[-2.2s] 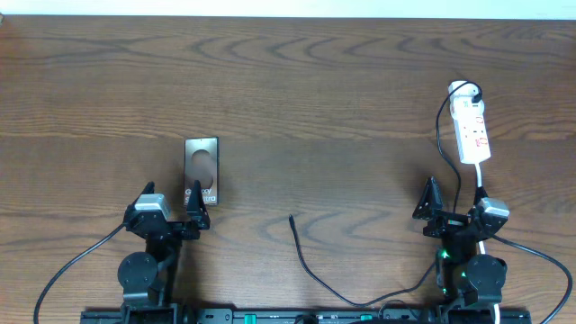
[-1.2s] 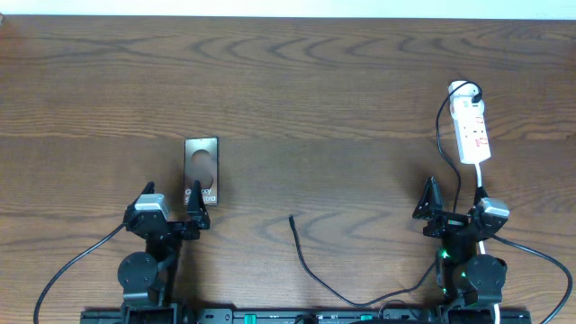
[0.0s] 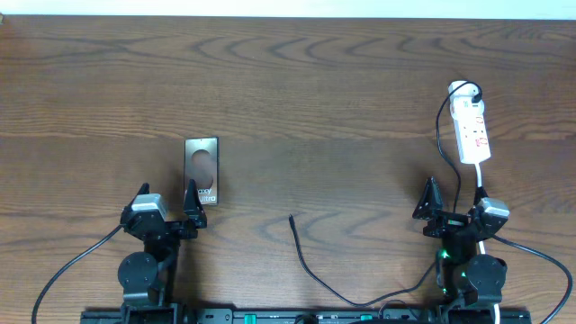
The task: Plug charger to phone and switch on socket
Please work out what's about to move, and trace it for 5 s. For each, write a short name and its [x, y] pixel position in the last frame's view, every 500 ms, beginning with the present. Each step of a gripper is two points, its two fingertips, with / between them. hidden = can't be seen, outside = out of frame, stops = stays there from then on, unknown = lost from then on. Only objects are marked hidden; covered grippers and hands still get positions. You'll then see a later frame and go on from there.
robot's left gripper: [149, 185]/[192, 182] [155, 185]/[196, 182] [177, 191]/[211, 190] [189, 188]/[219, 195] [196, 192]/[223, 197] [193, 189]/[219, 194] [189, 155]/[216, 154] [155, 135]/[203, 121] [137, 145]/[189, 134] [166, 158]/[211, 155] [170, 170]/[211, 165]

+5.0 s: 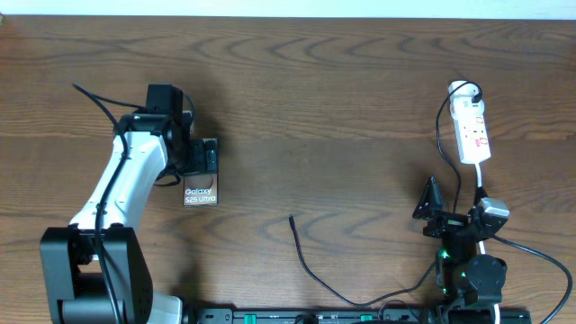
Galaxy smartphone: [201, 171] [201, 171] [201, 171] [201, 171] [201, 171] [201, 171] [202, 171] [215, 170] [234, 172] [252, 166] [269, 159]
robot's left gripper: [170, 170]/[211, 165] [172, 175]/[213, 172] [174, 170]/[214, 167] [184, 163]/[224, 162] [184, 170]/[223, 168] [187, 170]/[220, 168] [189, 170]/[219, 168] [202, 169]/[231, 165] [223, 172]/[248, 165] [240, 174]/[261, 160] [262, 163]/[276, 146]

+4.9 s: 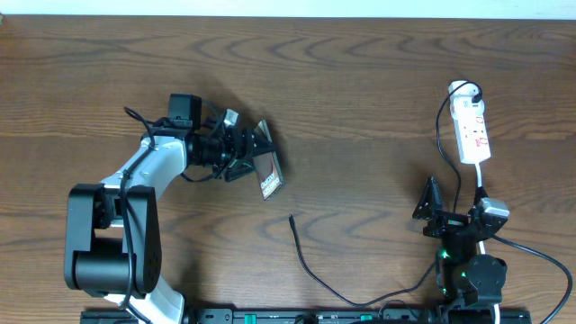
Galaxy smartphone: [267, 160] [277, 157] [279, 156] [280, 154] [280, 152] [280, 148] stops
robot's left gripper: [258, 164]/[273, 148] [270, 161]/[280, 143] [273, 163]/[280, 139] [275, 162]/[280, 135] [275, 161]/[280, 134] [275, 158]/[280, 132] [276, 152]/[281, 127] stops
robot's right gripper: [432, 179]/[477, 188] [432, 179]/[477, 188] [432, 179]/[477, 188] [432, 179]/[477, 188] [432, 179]/[477, 188] [430, 179]/[473, 188] [414, 181]/[434, 188] [403, 186]/[427, 184] [404, 174]/[439, 175] [331, 174]/[369, 168] [285, 166]/[325, 155]

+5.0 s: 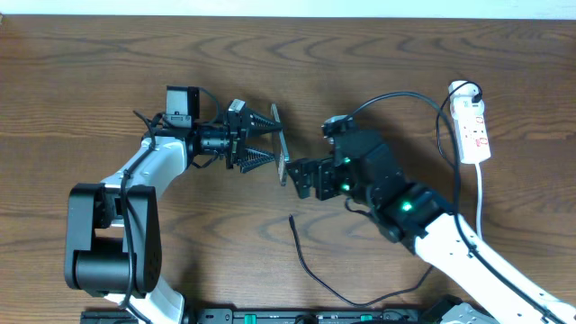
Galaxy smartphone: [280, 145] [280, 145] [280, 145] [280, 145] [279, 144] [277, 143] [276, 144] [277, 141] [310, 141] [325, 142] [305, 137]
robot's left gripper: [276, 152]/[281, 127] [276, 153]/[281, 128] [276, 153]/[281, 128] [276, 153]/[281, 128] [276, 153]/[281, 128] [274, 152]/[279, 127] [274, 155]/[280, 123] [276, 156]/[282, 123] [239, 119]/[237, 90] [204, 104]/[203, 102] [215, 154]/[222, 176]
robot's right gripper: [288, 165]/[328, 155] [257, 182]/[302, 170] [255, 168]/[295, 162] [259, 164]/[285, 160] [270, 160]/[276, 159] [277, 159]/[277, 159] [277, 158]/[277, 158] [274, 161]/[274, 161] [308, 154]/[308, 154] [344, 156]/[344, 156] [306, 145]/[306, 145]

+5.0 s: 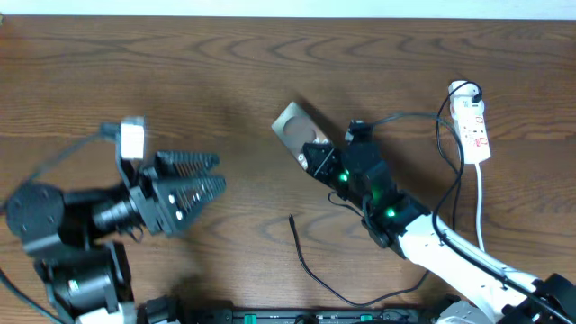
Galaxy smartphone: [303, 137] [292, 148] [276, 158] [263, 161] [253, 170] [248, 176] [247, 176] [240, 177] [227, 181] [224, 179] [221, 170]
robot's left gripper: [216, 158]/[223, 181] [215, 194]/[220, 184] [207, 204]/[206, 172] [230, 192]/[227, 158] [235, 182]/[228, 150] [235, 170]/[227, 150] [240, 170]/[235, 154] [239, 165]/[238, 160] [232, 169]/[232, 168] [214, 166]/[214, 165] [216, 165]/[216, 164]
robot's right gripper: [306, 147]/[306, 147] [301, 155]/[301, 155] [285, 167]/[285, 167] [273, 170]/[273, 170] [257, 185]/[257, 185] [257, 187]/[257, 187] [257, 185]/[257, 185] [256, 183]/[257, 185] [253, 179]/[256, 194] [271, 193]/[307, 191] [271, 219]/[311, 205]

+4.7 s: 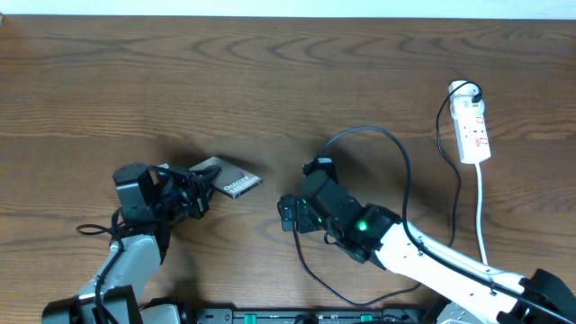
Galaxy smartphone: [225, 177] [218, 166] [207, 166] [207, 167] [208, 167] [208, 156] [220, 145] [219, 139] [224, 139] [229, 140] [231, 141]
black charger cable: [425, 276] [425, 276] [425, 276] [425, 276] [429, 277] [420, 264] [409, 258] [392, 250] [383, 246] stops
robot's left gripper: [218, 170]/[218, 169] [212, 156]/[212, 155] [201, 156]/[200, 155] [201, 157]/[201, 156] [204, 159]/[203, 157] [198, 143]/[198, 142] [217, 130]/[217, 130] [214, 123]/[213, 123] [217, 123]/[216, 122] [225, 125]/[225, 125] [227, 125]/[227, 125]
robot's right gripper: [279, 205]/[320, 199] [270, 239]/[308, 221] [281, 240]/[304, 230] [288, 237]/[301, 232] [296, 232]/[296, 232] [289, 218]/[289, 218] [280, 225]/[280, 225] [272, 216]/[272, 216] [264, 213]/[264, 213] stops

